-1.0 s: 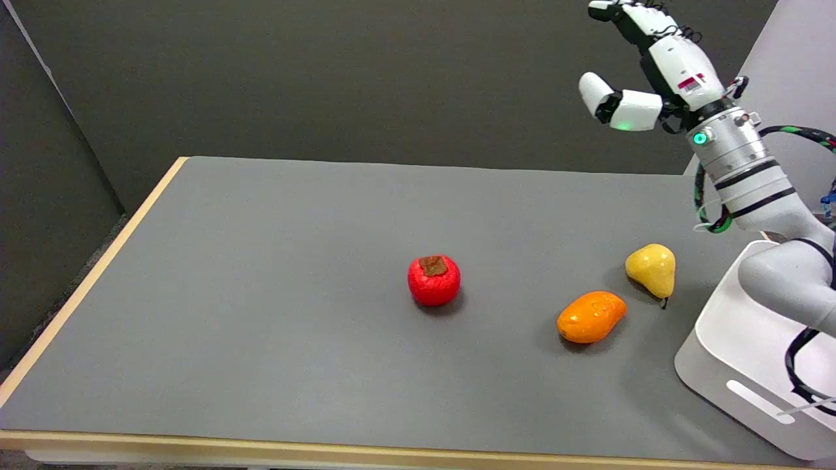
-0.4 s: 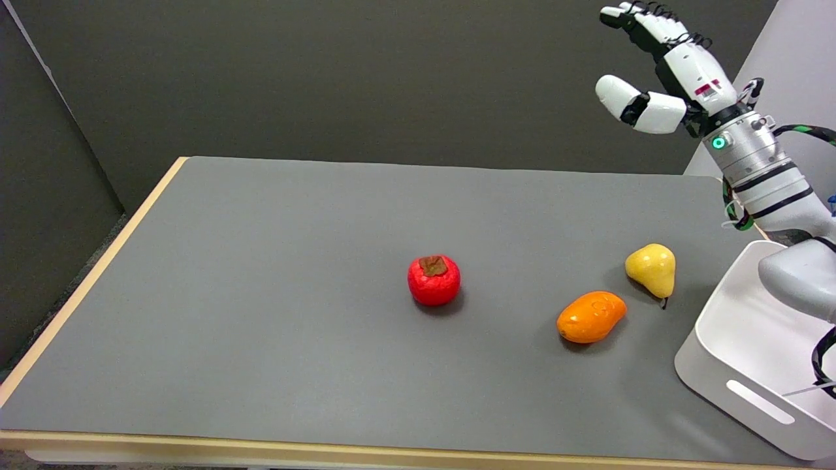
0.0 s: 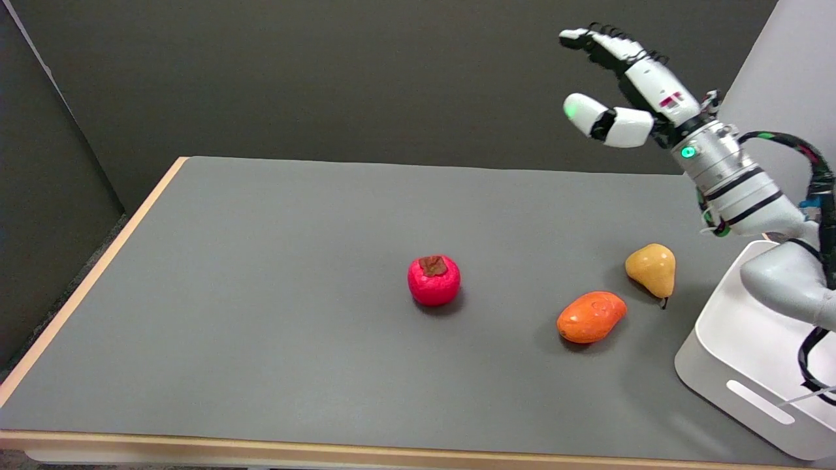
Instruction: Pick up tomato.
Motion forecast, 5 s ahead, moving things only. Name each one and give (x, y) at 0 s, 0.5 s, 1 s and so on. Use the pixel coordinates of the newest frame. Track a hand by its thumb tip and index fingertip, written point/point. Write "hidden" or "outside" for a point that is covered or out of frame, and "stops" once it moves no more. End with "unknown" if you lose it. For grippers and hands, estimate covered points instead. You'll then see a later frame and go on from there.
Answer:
white five-fingered robot hand: (568, 101)/(562, 38) (498, 127)/(486, 74) (434, 175)/(419, 127) (428, 217)/(415, 159) (423, 259)/(411, 191) (428, 273)/(414, 208) (419, 287)/(397, 218) (411, 300)/(391, 234) (417, 303)/(393, 243) (422, 305)/(397, 251) (426, 305)/(398, 255)

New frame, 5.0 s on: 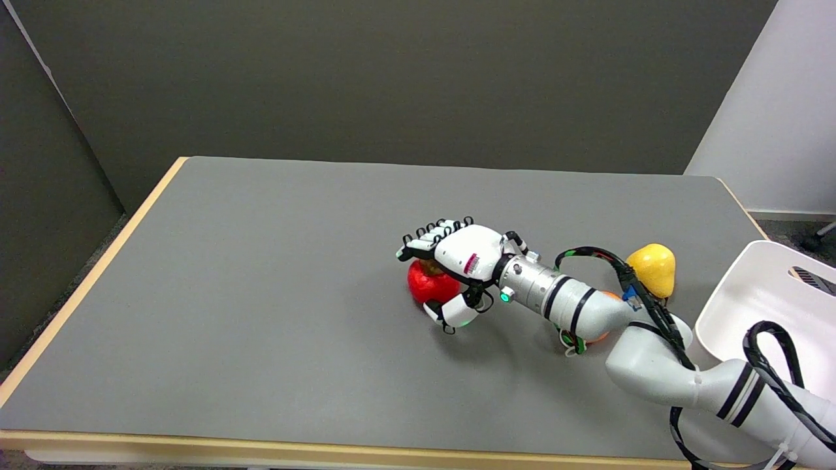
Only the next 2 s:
white five-fingered robot hand: (426, 305)/(398, 255) (427, 304)/(401, 256) (429, 309)/(410, 257) (431, 314)/(418, 258) (432, 319)/(427, 259)

